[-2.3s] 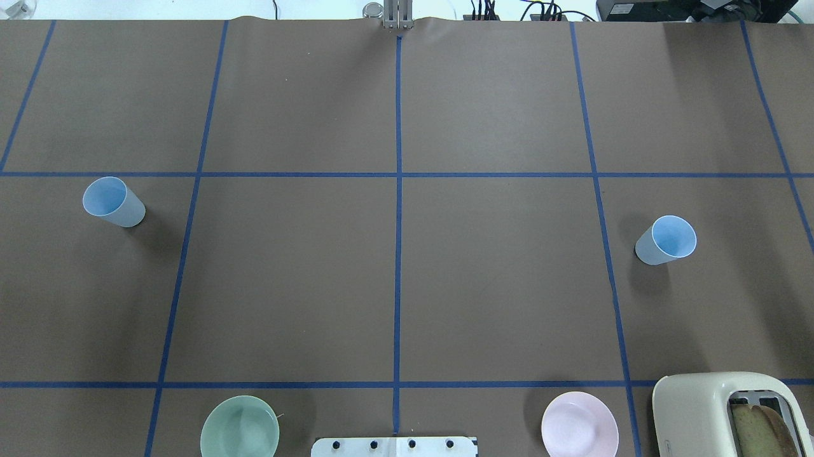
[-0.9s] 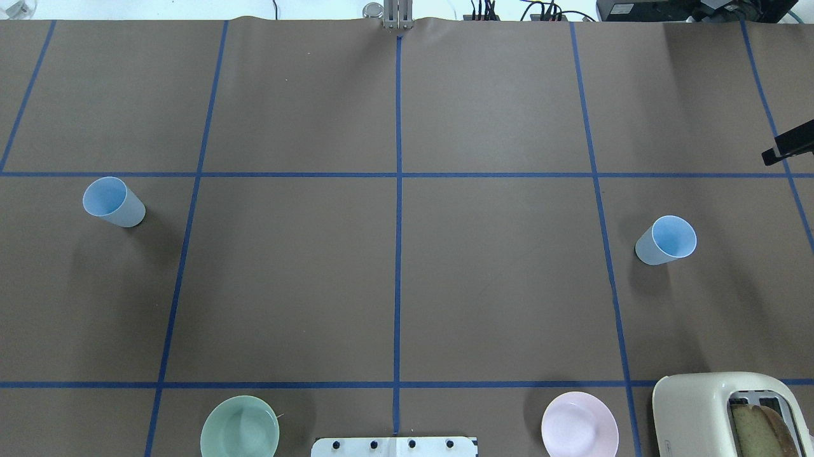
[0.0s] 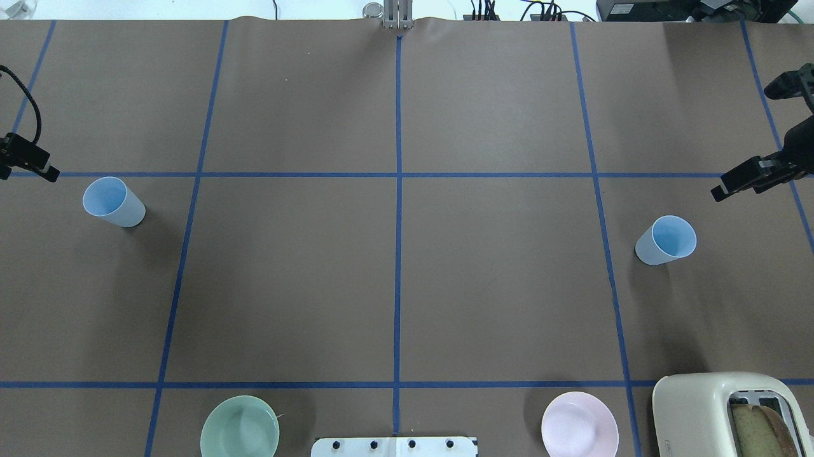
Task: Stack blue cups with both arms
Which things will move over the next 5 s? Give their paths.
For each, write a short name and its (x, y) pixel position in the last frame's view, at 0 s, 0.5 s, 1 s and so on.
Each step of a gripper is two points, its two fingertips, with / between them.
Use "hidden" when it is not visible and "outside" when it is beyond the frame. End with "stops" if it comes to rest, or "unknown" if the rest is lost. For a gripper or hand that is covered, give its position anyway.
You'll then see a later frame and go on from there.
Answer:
light blue cup: (114, 202) (114, 202) (114, 202) (114, 202) (114, 202) (122, 197) (147, 180) (227, 195) (294, 204) (326, 215) (340, 225)
robot's left gripper: (10, 175)/(55, 178) (39, 189)/(83, 191) (62, 192)/(99, 194) (67, 196)/(100, 197) (82, 204)/(104, 205) (97, 204)/(98, 204) (127, 186)/(128, 186) (204, 200)/(205, 199) (272, 213)/(273, 212) (308, 226)/(310, 225) (319, 233)/(320, 232)
robot's right gripper: (715, 196)/(753, 188) (709, 204)/(753, 191) (707, 205)/(751, 192) (695, 211)/(739, 199) (691, 213)/(734, 200) (691, 213)/(734, 200) (691, 214)/(734, 202) (687, 223)/(730, 209) (683, 231)/(725, 217) (680, 242)/(719, 228) (676, 241)/(713, 227)

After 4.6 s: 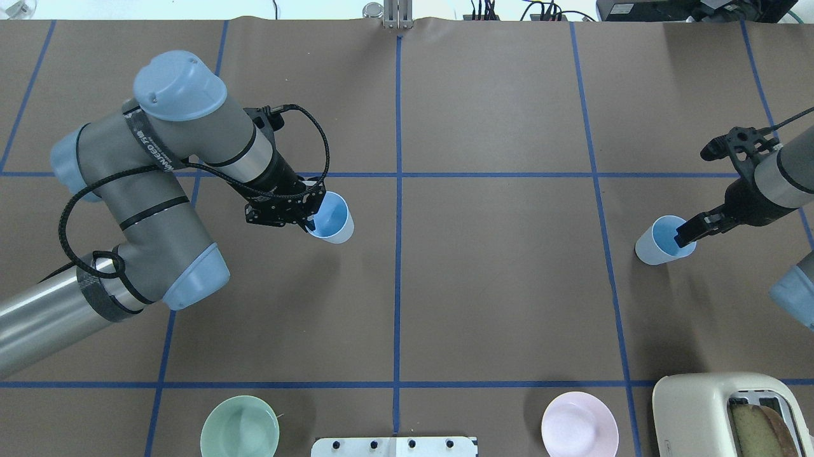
light blue cup: (331, 217) (341, 227) (355, 233) (367, 235) (373, 236) (378, 235) (383, 232) (388, 228) (393, 224) stops
light blue cup: (665, 240) (665, 240) (665, 240) (665, 240) (665, 240) (663, 238) (648, 220) (624, 191) (601, 163) (576, 152) (549, 150)
robot's left gripper: (310, 226)/(312, 226) (321, 235)/(322, 235) (333, 241)/(335, 240) (348, 245)/(349, 244) (353, 244)/(354, 244) (360, 241)/(362, 241) (365, 236)/(366, 236) (373, 232)/(374, 232) (373, 230)/(374, 230) (378, 231)/(379, 231) (373, 227)/(390, 221)
robot's right gripper: (679, 242)/(718, 228) (675, 240)/(712, 227) (671, 237)/(704, 225) (676, 235)/(695, 228) (678, 234)/(691, 230) (678, 229)/(680, 229) (676, 207)/(677, 207) (645, 167)/(647, 166) (623, 152)/(625, 151) (595, 147)/(596, 147) (570, 145)/(572, 145)

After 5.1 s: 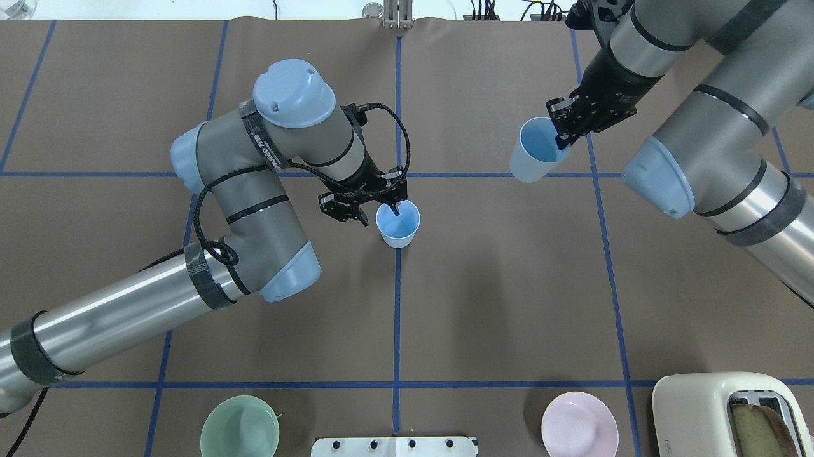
light blue cup: (539, 150) (485, 162) (435, 175) (418, 197) (404, 212) (400, 211) (397, 213) (398, 219) stops
robot's left gripper: (367, 221)/(393, 212) (324, 193)/(353, 184) (251, 165)/(279, 160) (198, 149)/(226, 151) (190, 150)/(217, 152) (189, 150)/(216, 153) (189, 151)/(216, 153) (188, 150)/(216, 153) (181, 143)/(208, 145) (119, 112)/(147, 118) (16, 86)/(53, 98)
robot's right gripper: (560, 146)/(562, 146) (508, 157)/(509, 157) (458, 170)/(459, 170) (437, 194)/(439, 193) (426, 207)/(428, 207) (420, 205)/(421, 204) (418, 203)/(419, 203) (415, 199)/(428, 197) (409, 177)/(457, 171) (487, 123)/(539, 122) (606, 88)/(659, 86)

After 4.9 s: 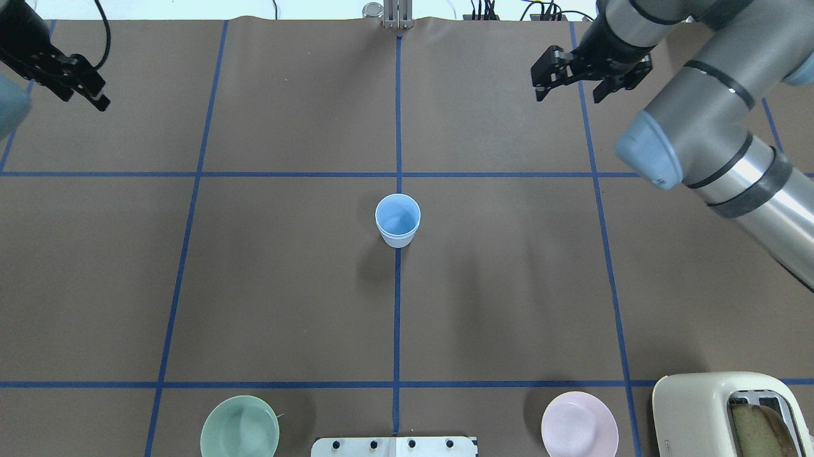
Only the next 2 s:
robot's left gripper: (43, 91)/(78, 101) outside outside outside outside
robot's right gripper: (570, 91)/(623, 91) (703, 88)/(757, 87) outside outside outside

